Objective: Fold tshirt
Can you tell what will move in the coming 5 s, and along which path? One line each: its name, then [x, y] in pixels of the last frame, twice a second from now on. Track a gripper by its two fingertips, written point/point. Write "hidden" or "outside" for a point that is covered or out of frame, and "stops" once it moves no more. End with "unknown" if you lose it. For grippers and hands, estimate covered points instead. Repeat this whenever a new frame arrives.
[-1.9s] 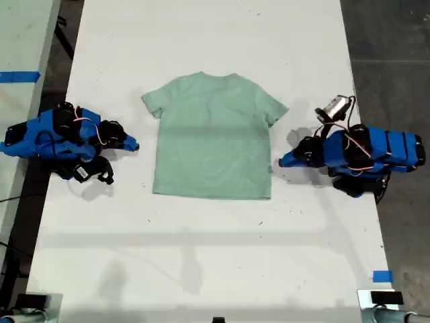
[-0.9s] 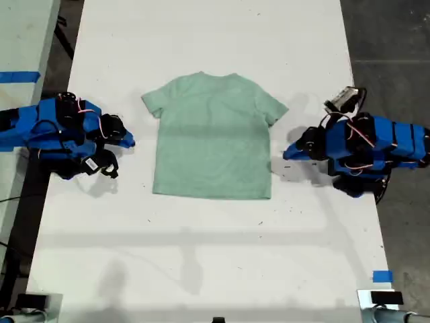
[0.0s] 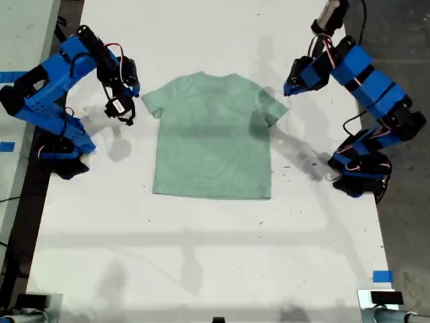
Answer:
left gripper: [138, 94]/[134, 96] [138, 92]/[135, 94] [139, 89]/[135, 92] [139, 87]/[136, 91] [140, 87]/[136, 91] [140, 88]/[136, 91] [140, 88]/[136, 91] [140, 88]/[136, 91] [151, 85]/[139, 88] [172, 88]/[148, 92] [179, 100]/[161, 103]
right gripper: [284, 92]/[286, 95] [278, 99]/[288, 102] [272, 106]/[290, 109] [272, 110]/[291, 112] [281, 110]/[290, 111] [278, 107]/[284, 108] [258, 101]/[270, 103] [238, 94]/[256, 98] [237, 94]/[257, 98] [255, 101]/[272, 104] [262, 104]/[277, 107]

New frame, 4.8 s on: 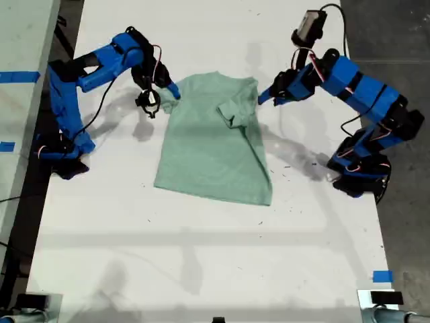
mint green t-shirt: [214, 139] [214, 139] [201, 131] [201, 133] stops
left gripper: [179, 98]/[157, 102] [179, 103]/[166, 105] [159, 103]/[157, 104] [177, 106]/[166, 106] [195, 108]/[176, 108] [204, 111]/[179, 110] [182, 115]/[154, 115] [169, 134]/[140, 133] [165, 148]/[135, 146] [161, 151]/[131, 149] [161, 152]/[131, 150]
right gripper: [259, 102]/[275, 105] [267, 108]/[281, 110] [269, 110]/[280, 112] [271, 111]/[282, 112] [274, 112]/[283, 113] [276, 114]/[285, 115] [277, 121]/[286, 122] [282, 131]/[288, 133] [267, 145]/[279, 145] [238, 159]/[261, 155] [242, 169]/[256, 166]

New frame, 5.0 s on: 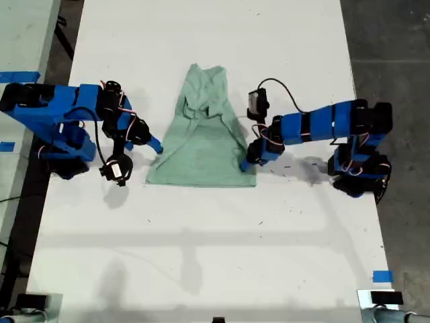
left gripper: [161, 152]/[131, 150] [160, 152]/[130, 151] [160, 153]/[131, 151] [160, 153]/[131, 151] [161, 155]/[132, 152] [165, 157]/[137, 154] [175, 160]/[149, 157] [182, 171]/[165, 169] [164, 162]/[159, 162] [175, 155]/[172, 157] [192, 165]/[186, 166]
right gripper: [242, 169]/[256, 166] [255, 166]/[258, 166] [239, 165]/[247, 165] [218, 166]/[231, 165] [204, 159]/[230, 159] [221, 147]/[248, 148] [235, 146]/[261, 148] [235, 147]/[261, 150] [235, 149]/[260, 151] stops

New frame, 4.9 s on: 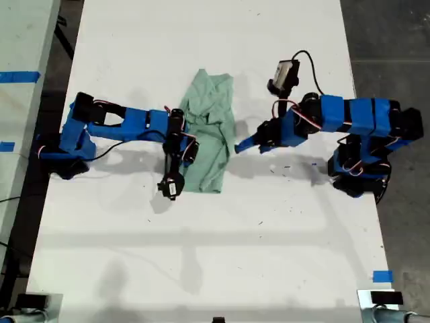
mint green t-shirt: [203, 135] [207, 135] [207, 135] [207, 135] [207, 135] [207, 135] [206, 137] [210, 180] [214, 149] [220, 130] [221, 128]
left gripper: [189, 164]/[185, 165] [205, 173]/[186, 168] [190, 159]/[162, 151] [188, 165]/[161, 159] [185, 170]/[160, 166] [189, 178]/[171, 174] [180, 176]/[176, 176] [178, 210]/[175, 210] [193, 143]/[190, 143] [201, 112]/[193, 111] [197, 112]/[176, 108]
right gripper: [236, 150]/[260, 153] [236, 153]/[260, 154] [236, 153]/[261, 155] [226, 164]/[251, 163] [216, 174]/[241, 172] [217, 183]/[236, 180] [227, 182]/[230, 182] [233, 219]/[236, 220] [236, 148]/[239, 149] [242, 120]/[250, 122] [244, 124]/[267, 125]

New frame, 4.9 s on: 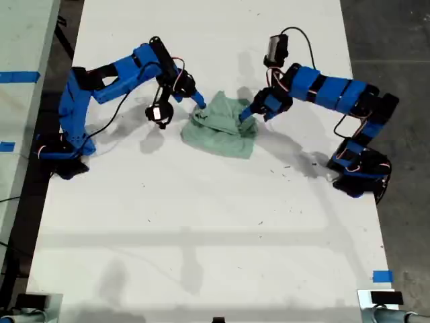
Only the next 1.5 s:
left gripper: [204, 107]/[181, 102] [170, 130]/[157, 128] [141, 147]/[137, 149] [136, 143]/[134, 145]
right gripper: [240, 119]/[265, 120] [261, 142]/[278, 145] [278, 160]/[288, 166] [277, 161]/[286, 166]

